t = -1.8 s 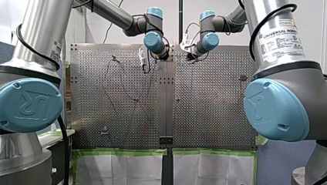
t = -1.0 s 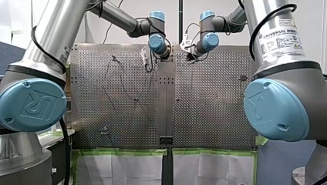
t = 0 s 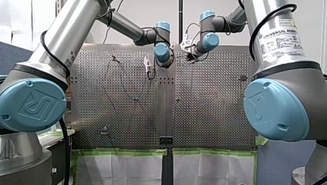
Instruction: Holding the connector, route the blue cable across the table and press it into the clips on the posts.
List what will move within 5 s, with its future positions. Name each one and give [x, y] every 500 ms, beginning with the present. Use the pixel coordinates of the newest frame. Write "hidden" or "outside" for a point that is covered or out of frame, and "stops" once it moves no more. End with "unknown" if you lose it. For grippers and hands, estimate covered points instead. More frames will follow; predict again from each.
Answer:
robot's left gripper: [167, 63] [166, 61] [166, 65] [167, 74] [167, 92] [166, 101] [171, 100] [172, 105] [170, 100] stops
robot's right gripper: [189, 57] [188, 57] [189, 63] [191, 72] [191, 88] [194, 94] [196, 97] [199, 98] [203, 99] [205, 97] [206, 97]

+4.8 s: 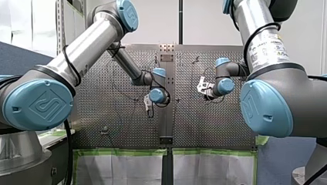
robot's left gripper: [168, 98] [170, 95] [170, 91] [177, 89] [188, 91] [189, 97] [191, 98] [189, 96] [192, 91] [192, 93] [191, 94]
robot's right gripper: [206, 97] [206, 97] [207, 95] [209, 88] [211, 89] [211, 91] [211, 92] [210, 92] stops

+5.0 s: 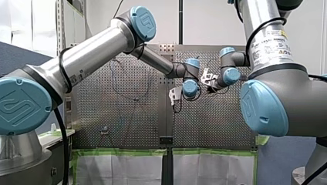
thin blue cable: [151, 82] [152, 80] [152, 79] [153, 78] [153, 77] stops
robot's left gripper: [191, 94] [190, 89] [188, 75] [188, 70] [189, 64] [190, 62] [190, 63] [187, 62] [188, 64] [191, 67] [192, 64]
robot's right gripper: [209, 89] [208, 76] [209, 70] [211, 62] [211, 55] [211, 55] [211, 57] [212, 57] stops

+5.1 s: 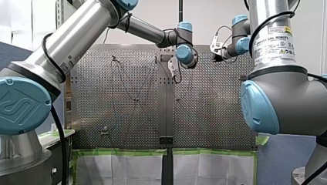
robot's left gripper: [193, 62] [189, 53] [185, 42] [183, 31] [178, 24] [176, 33] [174, 42] [171, 49] [168, 56] [164, 62] [159, 74]

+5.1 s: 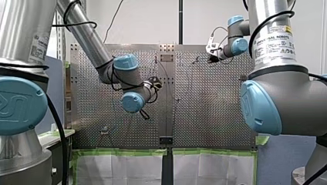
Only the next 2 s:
robot's left gripper: [158, 80] [148, 100] stops

